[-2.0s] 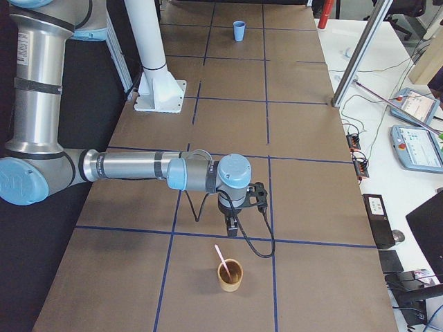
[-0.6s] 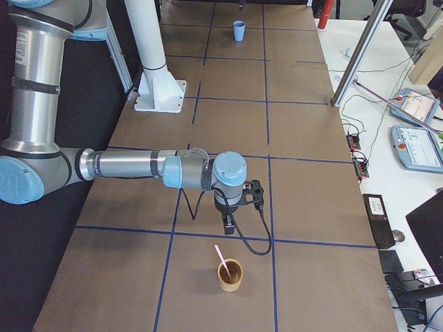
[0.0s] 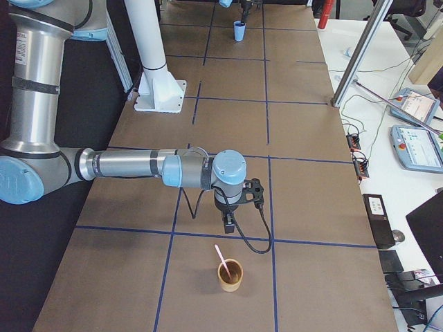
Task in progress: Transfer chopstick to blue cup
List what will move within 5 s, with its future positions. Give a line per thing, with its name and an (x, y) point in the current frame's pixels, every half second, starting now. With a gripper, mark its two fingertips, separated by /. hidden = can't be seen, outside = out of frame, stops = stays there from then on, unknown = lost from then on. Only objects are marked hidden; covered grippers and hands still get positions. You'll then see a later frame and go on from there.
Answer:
blue cup: (239, 31) (242, 32) (242, 46) (242, 70) (238, 83) (236, 92) stops
robot's left gripper: (244, 21)/(241, 27) (243, 28)/(242, 29) (249, 31)/(249, 31) (243, 63)/(243, 63) (237, 82)/(237, 82) (237, 87)/(236, 88) (237, 84)/(236, 89) (248, 64)/(247, 71) (255, 54)/(256, 62) stops
robot's right gripper: (225, 204)/(228, 228) (224, 202)/(227, 227) (223, 200)/(226, 225) (224, 197)/(226, 221) (224, 194)/(226, 218) (223, 194)/(226, 218) (223, 193)/(226, 217) (220, 198)/(222, 222) (217, 221)/(208, 246) (229, 235)/(213, 256) (237, 237)/(219, 257)

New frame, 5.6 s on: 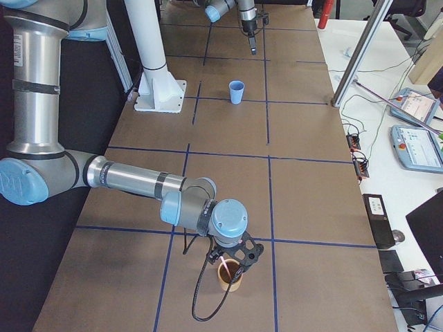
pink chopstick: (224, 263) (228, 263) (232, 259) (239, 247) (245, 216) (249, 157) (252, 103) (243, 77) (240, 75) (239, 79) (237, 83)
tan wooden cup: (230, 275) (231, 275) (233, 275) (240, 273) (244, 272) stops
robot's left gripper: (253, 48)/(254, 55) (253, 47)/(253, 54) (252, 46)/(253, 53) (252, 46)/(253, 52) (252, 46)/(253, 52) (253, 44)/(254, 50) (255, 44)/(257, 50) (256, 45)/(258, 51) (256, 45)/(258, 51) (256, 45)/(258, 51) (260, 38)/(261, 45)
robot's right gripper: (234, 238)/(218, 256) (229, 243)/(218, 255) (224, 248)/(222, 250) (230, 239)/(228, 242) (232, 202)/(230, 204) (250, 133)/(249, 135) (242, 80)/(241, 82) (237, 60)/(236, 62) (236, 61)/(235, 62) (235, 70)/(234, 72) (243, 72)/(237, 85)

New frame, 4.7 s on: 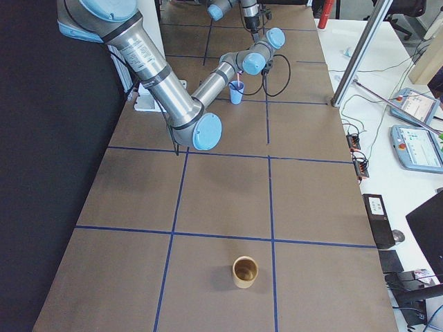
pink chopstick: (238, 81) (236, 84) (234, 88) stops
robot's left gripper: (257, 44)/(259, 50) (263, 30)/(262, 39) (263, 9)/(260, 16) (260, 1)/(257, 5) outside/(258, 1) outside outside/(249, 1) outside/(247, 2) outside/(248, 2) outside/(249, 2) outside/(244, 3)
robot's right gripper: (236, 69)/(233, 75) (254, 91)/(247, 107) (263, 150)/(262, 169) (262, 195)/(266, 219) (249, 205)/(254, 230) (242, 204)/(246, 228) (242, 204)/(245, 229) (238, 203)/(242, 227) (235, 202)/(240, 226) stops

